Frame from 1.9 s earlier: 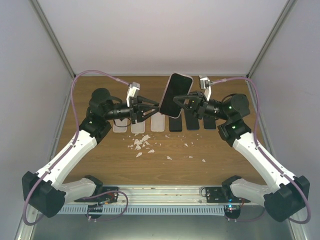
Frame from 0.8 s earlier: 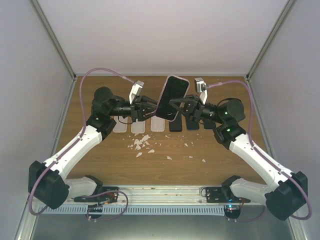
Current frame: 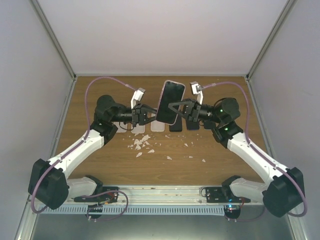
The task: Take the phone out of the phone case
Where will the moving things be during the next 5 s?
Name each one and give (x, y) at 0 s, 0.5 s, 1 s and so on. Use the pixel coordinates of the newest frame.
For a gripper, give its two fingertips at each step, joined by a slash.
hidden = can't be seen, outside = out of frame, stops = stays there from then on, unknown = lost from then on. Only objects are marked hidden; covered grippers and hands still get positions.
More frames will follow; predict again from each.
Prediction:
pink phone with black screen: (170, 103) (167, 102) (159, 101) (155, 106) (155, 106) (154, 106) (154, 107) (154, 107) (153, 108) (152, 106) (149, 105)
clear phone case with white ring: (170, 103) (167, 102) (159, 102) (155, 107) (155, 107) (154, 107) (154, 107) (154, 107) (153, 109) (152, 107) (148, 107)
robot's left gripper: (162, 115)/(162, 115) (158, 113)/(158, 113) (153, 113)/(153, 112) (150, 115)/(151, 114) (150, 116)/(151, 115) (150, 116)/(151, 115) (150, 117)/(151, 116) (151, 117)/(152, 116) (151, 118)/(152, 117) (151, 114)/(151, 113) (148, 111)/(149, 110)
robot's right gripper: (168, 106)/(168, 106) (172, 103)/(172, 99) (176, 91)/(187, 79) (165, 104)/(174, 88) (154, 119)/(158, 102) (153, 120)/(157, 105) (152, 118)/(157, 102) (153, 119)/(157, 103) (153, 120)/(156, 106) (154, 114)/(156, 108) (151, 111)/(154, 104)

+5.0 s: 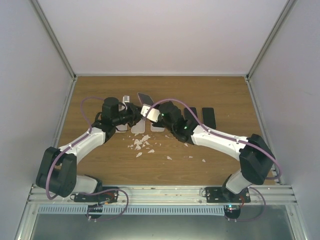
pink phone with black screen: (149, 105) (149, 105) (148, 104) (148, 102) (149, 100) (153, 95) (156, 92) (159, 89) (160, 90) (160, 92) (159, 93)
clear phone case with white ring: (148, 106) (148, 106) (147, 106) (147, 104) (147, 102) (151, 104) (151, 107) (139, 103) (114, 103) (105, 114) (104, 120)
robot's left gripper: (148, 111)/(149, 110) (148, 112)/(149, 111) (148, 110)/(148, 109) (149, 111)/(150, 110) (149, 107)/(149, 106) (148, 112)/(148, 111) (149, 118)/(150, 117) (138, 114)/(138, 114) (108, 113)/(109, 112) (99, 124)/(100, 123) (99, 128)/(100, 127)
robot's right gripper: (151, 110)/(154, 104) (150, 111)/(152, 105) (151, 108)/(151, 107) (151, 110)/(153, 105) (152, 104)/(152, 103) (154, 97)/(154, 96) (159, 95)/(160, 94) (165, 87)/(166, 86) (167, 91)/(168, 89) stops

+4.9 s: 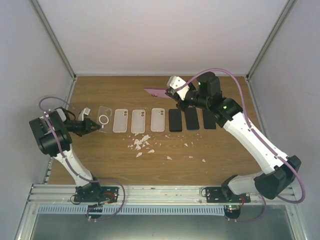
pink phone with black screen: (159, 93) (159, 94) (158, 95) (163, 87) (164, 78) (150, 88) (144, 87) (144, 87) (144, 88) (142, 87) (149, 87)
robot's left gripper: (99, 128)/(100, 127) (95, 130)/(100, 127) (80, 111)/(93, 108) (108, 79)/(118, 86) (129, 80)/(135, 79) (132, 88)/(137, 80) (136, 92)/(140, 84) (139, 89)/(139, 88) (138, 88)/(139, 87) (137, 89)/(137, 89) (144, 88)/(144, 88)
robot's right gripper: (167, 93)/(167, 91) (166, 94)/(166, 92) (165, 94)/(166, 93) (172, 86)/(173, 85) (170, 80)/(170, 79) (150, 93)/(151, 92) (144, 100)/(144, 99) (145, 100)/(144, 99) (142, 108)/(143, 93) (151, 101)/(162, 80) (161, 97)/(166, 89)

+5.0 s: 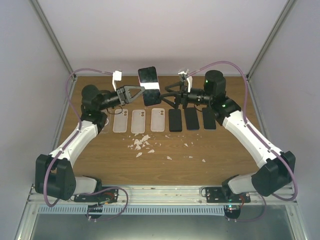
pink phone with black screen: (150, 86) (150, 88) (152, 88) (184, 95) (217, 102) (230, 111) (227, 115) (224, 115) (224, 117) stops
robot's left gripper: (144, 88)/(144, 88) (145, 91)/(145, 91) (144, 91)/(145, 91) (143, 91)/(148, 93) (141, 91)/(149, 97) (139, 91)/(147, 96) (137, 91)/(145, 95) (136, 91)/(143, 94) (136, 92)/(143, 94) (134, 92)/(141, 94) (118, 82)/(128, 81)
robot's right gripper: (161, 97)/(166, 89) (156, 94)/(158, 91) (159, 92)/(159, 92) (192, 85)/(192, 85) (232, 102)/(233, 102) (233, 115)/(233, 115) (231, 117)/(232, 117) (228, 118)/(229, 118) (228, 118)/(229, 119) (228, 116)/(234, 118) (232, 100)/(243, 101)

